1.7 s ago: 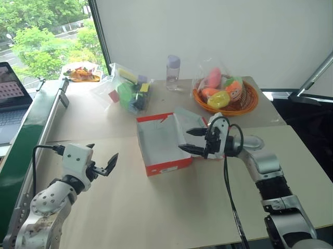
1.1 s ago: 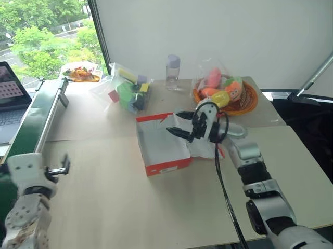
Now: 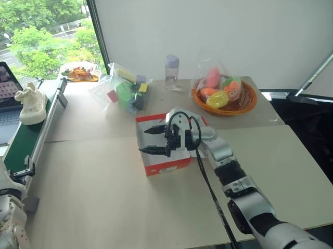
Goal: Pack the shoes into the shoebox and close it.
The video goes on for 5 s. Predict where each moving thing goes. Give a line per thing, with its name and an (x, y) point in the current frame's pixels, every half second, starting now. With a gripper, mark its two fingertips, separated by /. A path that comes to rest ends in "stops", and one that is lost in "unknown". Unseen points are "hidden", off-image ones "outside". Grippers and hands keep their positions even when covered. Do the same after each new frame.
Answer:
cream shoe: (32, 105) (23, 129) (13, 152) (19, 151) (62, 120) (123, 101) (152, 110) (155, 107) (161, 117) (171, 136) (174, 142)
left gripper: (0, 158)/(28, 156) (4, 154)/(24, 152) (9, 150)/(20, 149) (19, 138)/(24, 138) (62, 108)/(67, 107) (126, 90)/(131, 89) (159, 99)/(163, 100) (150, 103)/(162, 108) (135, 115)/(149, 124) (126, 128)/(139, 140) (127, 132)/(140, 144)
right gripper: (138, 149)/(144, 132) (140, 148)/(146, 130) (142, 147)/(148, 129) (143, 146)/(149, 128) (146, 123)/(152, 113) (153, 90)/(157, 94) (157, 89)/(160, 94) (163, 87)/(165, 90) (161, 99)/(162, 99) (163, 121)/(165, 118) (163, 129)/(166, 125)

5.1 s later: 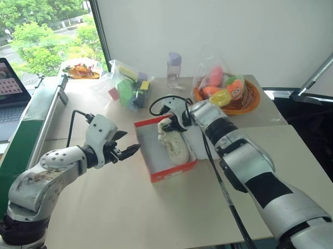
cream shoe: (174, 142) (163, 145) stops
cream shoe: hidden hidden hidden (46, 79) (35, 97) (28, 114) (20, 130) (13, 142) (47, 124) (109, 102) (148, 101)
left gripper: (127, 132)/(140, 145) (128, 132)/(142, 145) (83, 133)/(105, 140) (37, 134)/(69, 136) (11, 148)/(39, 149) (2, 155)/(23, 154) (5, 154)/(21, 152) (13, 150)/(23, 148) (49, 121)/(54, 120) (108, 99)/(113, 99) (139, 96)/(146, 98)
right gripper: (163, 129)/(166, 126) (157, 130)/(162, 125) (148, 131)/(153, 120) (138, 132)/(144, 115) (130, 128)/(138, 110) (135, 133)/(145, 116) (142, 127)/(153, 112) (145, 125)/(156, 110) (143, 117)/(155, 106) (152, 97)/(161, 101) (161, 88)/(167, 100)

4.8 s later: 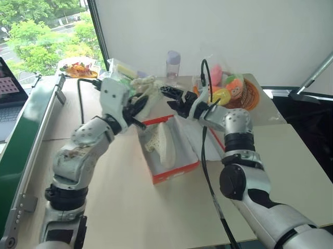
cream shoe: (163, 145) (163, 145) (163, 145) (163, 145) (164, 146) (165, 147) (169, 149) (173, 151) (178, 152) (185, 161) (186, 161)
cream shoe: (145, 100) (153, 104) (161, 108) (153, 128) (153, 136) (156, 139) (160, 148) (165, 154) (169, 155) (173, 166) (170, 166)
red shoebox with hinged lid: (178, 146) (178, 146) (178, 146) (178, 146) (178, 146) (178, 147) (181, 148) (184, 150) (189, 151) (190, 157) (189, 156)
left gripper: (144, 96)/(148, 95) (132, 97)/(142, 102) (120, 98)/(136, 109) (97, 119)/(113, 129) (98, 122)/(115, 132) (100, 128)/(116, 138) (109, 135)/(123, 147) (117, 140)/(129, 154) (121, 139)/(133, 154) stops
right gripper: (160, 88)/(167, 102) (162, 89)/(167, 98) (165, 90)/(167, 94) (150, 110)/(152, 112) (147, 120)/(149, 120) (149, 124)/(151, 122) (153, 139)/(155, 137) (157, 153)/(160, 151) (162, 161)/(165, 159) (170, 156)/(172, 154) (168, 155)/(170, 153)

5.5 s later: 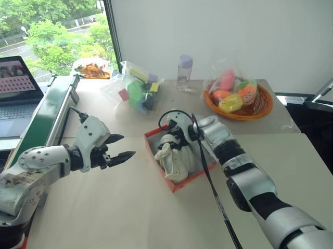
red shoebox with hinged lid: (188, 153) (187, 150) (186, 149) (187, 148) (185, 149) (190, 147) (189, 148) (189, 147) (188, 145) (191, 142) (190, 133)
left gripper: (124, 136)/(136, 152) (124, 136)/(136, 151) (125, 135)/(136, 151) (123, 135)/(134, 151) (123, 137)/(134, 153) (124, 136)/(135, 153) (133, 136)/(141, 153) (144, 134)/(149, 151) (141, 134)/(145, 152) (136, 132)/(142, 151) (135, 133)/(140, 151)
right gripper: (158, 148)/(165, 140) (155, 133)/(164, 121) (174, 141)/(175, 139) (172, 156)/(174, 154) (171, 164)/(173, 163) (176, 156)/(178, 154) (205, 148)/(206, 145) (247, 160)/(249, 159) (228, 164)/(230, 163) (221, 147)/(223, 146) (219, 138)/(221, 136)

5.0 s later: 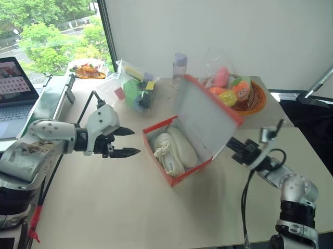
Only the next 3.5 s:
red shoebox with hinged lid: (190, 133) (178, 148) stops
left gripper: (135, 133)/(140, 151) (131, 134)/(138, 152) (127, 144)/(135, 161) (123, 155)/(132, 171) (122, 150)/(131, 165) (122, 148)/(132, 163) (120, 148)/(131, 162) (118, 142)/(131, 156)
right gripper: (219, 138)/(221, 136) (185, 145)/(187, 143) (173, 156)/(174, 154) (172, 156)/(174, 153) (174, 146)/(175, 140) (172, 148)/(172, 131) (172, 152)/(172, 134) (188, 144)/(190, 125)

